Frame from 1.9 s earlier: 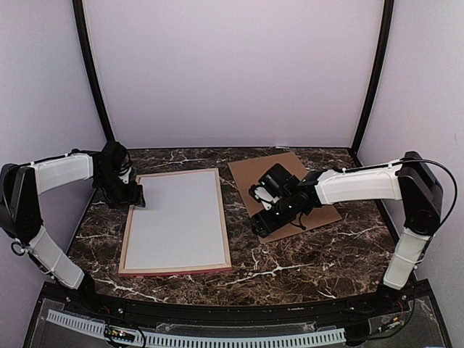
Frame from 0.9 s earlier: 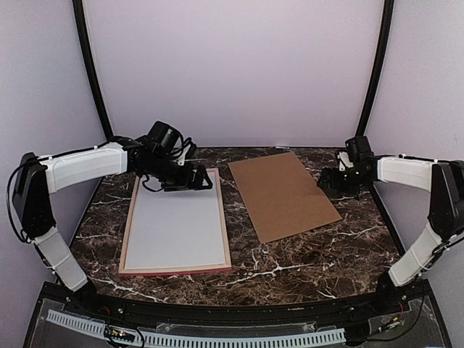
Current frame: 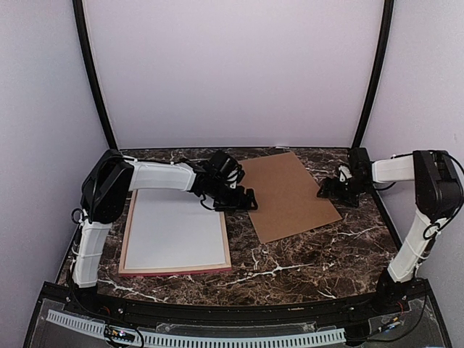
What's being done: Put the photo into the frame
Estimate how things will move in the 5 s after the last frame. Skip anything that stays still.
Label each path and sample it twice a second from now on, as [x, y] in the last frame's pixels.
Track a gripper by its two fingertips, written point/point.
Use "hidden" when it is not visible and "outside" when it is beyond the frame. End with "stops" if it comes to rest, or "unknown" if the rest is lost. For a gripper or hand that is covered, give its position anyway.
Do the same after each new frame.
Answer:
brown backing board: [281, 194] [280, 194] [280, 197] [278, 196] [280, 192] [284, 190] [285, 189] [280, 193] [271, 198] [269, 203] [269, 203]
robot's left gripper: [235, 209]/[257, 208] [240, 207]/[261, 205] [240, 207]/[260, 204] [235, 205]/[255, 200] [239, 209]/[258, 204] [241, 211]/[260, 206] [241, 211]/[260, 206] [239, 209]/[260, 204] [250, 187]/[270, 179] [246, 182]/[267, 175] [229, 196]/[252, 194]
robot's right gripper: [318, 195]/[337, 202] [314, 198]/[331, 205] [316, 208]/[329, 217] [317, 204]/[325, 212] [315, 189]/[318, 196] [318, 191]/[321, 195] [321, 191]/[322, 192] [322, 179]/[324, 180] [304, 160]/[311, 163] [294, 172]/[304, 176] [300, 195]/[315, 200]

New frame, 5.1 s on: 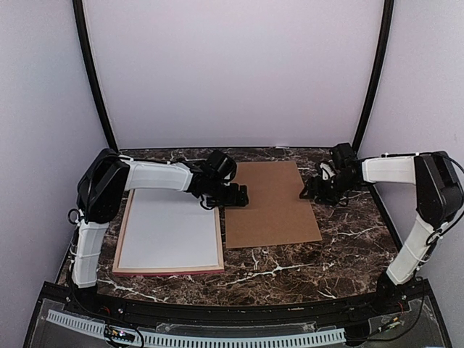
brown backing board: [269, 203] [269, 203] [270, 203] [269, 199] [270, 191] [274, 187] [272, 183] [266, 182] [257, 181] [247, 183] [248, 191]
robot's left gripper: [224, 202]/[247, 201] [217, 200]/[241, 200] [225, 201]/[247, 200] [225, 202]/[246, 198] [227, 205]/[247, 199] [238, 211]/[257, 203] [245, 214]/[263, 206] [239, 165]/[256, 154] [242, 138]/[258, 126] [237, 151]/[253, 142] [233, 158]/[243, 153]
robot's right gripper: [301, 196]/[316, 201] [306, 198]/[321, 203] [299, 196]/[312, 203] [303, 192]/[311, 201] [302, 166]/[306, 174] [285, 157]/[289, 167] [276, 147]/[281, 157] [267, 146]/[272, 156] [255, 151]/[260, 161] [249, 154]/[254, 163] [253, 167]/[260, 175]

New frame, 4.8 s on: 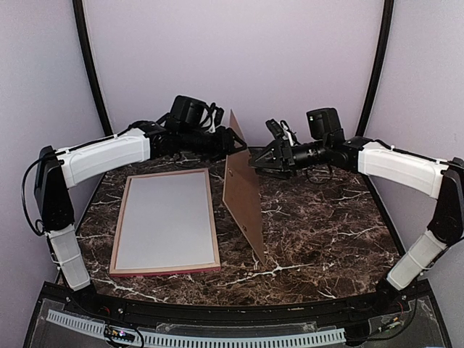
wooden picture frame: [167, 219] [167, 219] [167, 219] [167, 219] [167, 219] [167, 219] [167, 219] [167, 219] [167, 219] [167, 219] [176, 222]
brown backing board: [243, 186] [258, 201] [266, 207] [267, 207] [265, 208] [262, 207] [241, 198] [185, 170] [141, 151] [137, 148] [141, 150]
robot's left gripper: [235, 153]/[246, 148] [230, 172]/[237, 169] [233, 184]/[236, 183] [238, 184]/[240, 182] [237, 185]/[241, 183] [238, 186]/[240, 185] [228, 181]/[228, 181] [155, 134]/[155, 134] [113, 134]/[113, 133] [108, 128]/[109, 127] [111, 127]/[111, 127]
robot's right gripper: [250, 164]/[257, 172] [258, 175]/[266, 182] [272, 184]/[284, 191] [295, 207]/[312, 212] [292, 209]/[307, 214] [289, 209]/[302, 215] [293, 202]/[308, 208] [270, 193]/[286, 197] [221, 212]/[238, 211] [207, 224]/[222, 221] [211, 222]/[218, 221]

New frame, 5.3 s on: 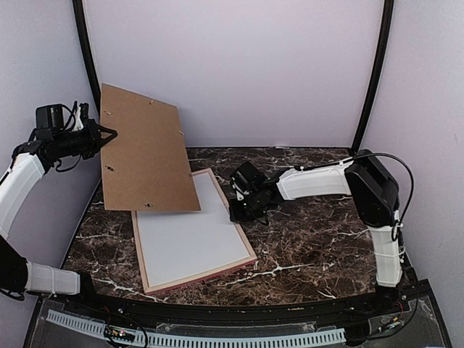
wooden picture frame: [186, 224] [217, 221] [227, 218] [227, 218] [227, 218] [227, 218] [227, 218] [227, 218] [228, 218] [230, 218] [232, 219]
brown backing board: [145, 153] [177, 170] [207, 188] [219, 198] [222, 205] [224, 206] [225, 207] [225, 207] [227, 208] [230, 211] [231, 213]
robot's left gripper: [116, 134]/[116, 133] [148, 151]/[148, 150] [178, 170]/[178, 170] [190, 181]/[190, 181] [193, 186]/[193, 185] [196, 186]/[196, 185] [197, 188]/[197, 187] [197, 188]/[197, 187] [198, 190]/[199, 188] [197, 199]/[202, 190] [199, 206]/[205, 196]
robot's right gripper: [233, 218]/[238, 218] [272, 220]/[276, 221] [276, 205]/[290, 206] [295, 195]/[309, 197] [296, 200]/[310, 201] [296, 202]/[310, 203] [295, 204]/[310, 205] [293, 204]/[310, 205] [292, 206]/[310, 206] [278, 202]/[299, 202] [260, 197]/[280, 195]

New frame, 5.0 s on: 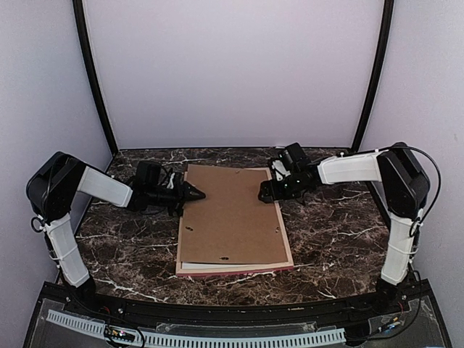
robot's left gripper: [199, 206]/[205, 196] [200, 208]/[206, 198] [201, 210]/[207, 200] [201, 211]/[209, 200] [201, 213]/[211, 202] [201, 215]/[211, 204] [199, 215]/[210, 205] [193, 214]/[206, 205] [187, 209]/[201, 201] [183, 206]/[199, 199] [176, 198]/[195, 194]
robot's right gripper: [260, 197]/[280, 195] [253, 195]/[272, 191] [252, 196]/[269, 193] [252, 195]/[269, 193] [250, 203]/[267, 201] [251, 205]/[267, 204] [252, 206]/[269, 204] [255, 206]/[272, 204] [256, 206]/[272, 205] [256, 207]/[273, 205] [266, 202]/[286, 200]

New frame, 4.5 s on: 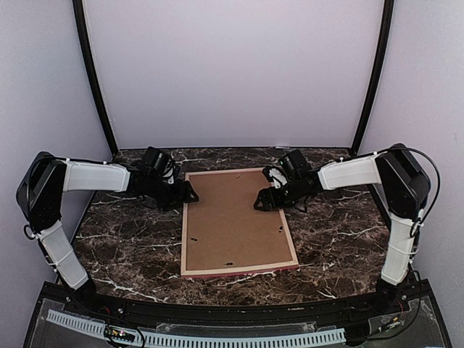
robot's left gripper: [183, 205]/[198, 199] [175, 198]/[195, 194] [170, 199]/[190, 190] [173, 192]/[195, 187] [182, 199]/[205, 197] [183, 200]/[202, 200] [184, 202]/[202, 203] [187, 205]/[199, 206] [187, 206]/[197, 207] [188, 207]/[195, 207] [183, 207]/[199, 208]
robot's right gripper: [256, 207]/[273, 205] [267, 203]/[287, 200] [274, 211]/[286, 209] [281, 213]/[285, 213] [285, 216]/[289, 216] stops

